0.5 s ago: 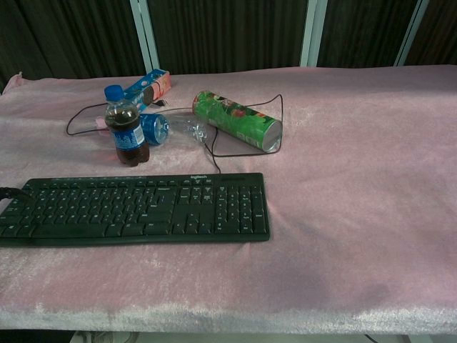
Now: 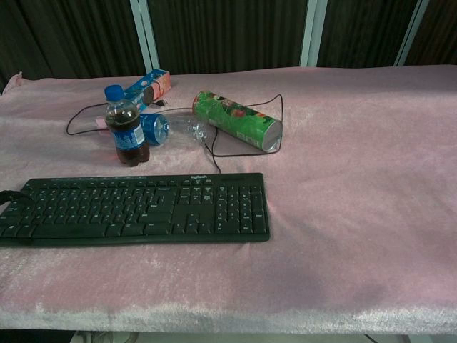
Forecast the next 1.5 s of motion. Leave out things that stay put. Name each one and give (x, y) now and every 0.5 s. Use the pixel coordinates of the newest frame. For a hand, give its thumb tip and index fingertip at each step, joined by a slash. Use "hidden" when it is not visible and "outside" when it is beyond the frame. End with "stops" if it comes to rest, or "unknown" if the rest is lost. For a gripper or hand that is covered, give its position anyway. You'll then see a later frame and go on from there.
black robot hand: (0, 221)/(34, 200) (0, 224)/(37, 204) (0, 228)/(39, 208) (0, 202)/(26, 179)

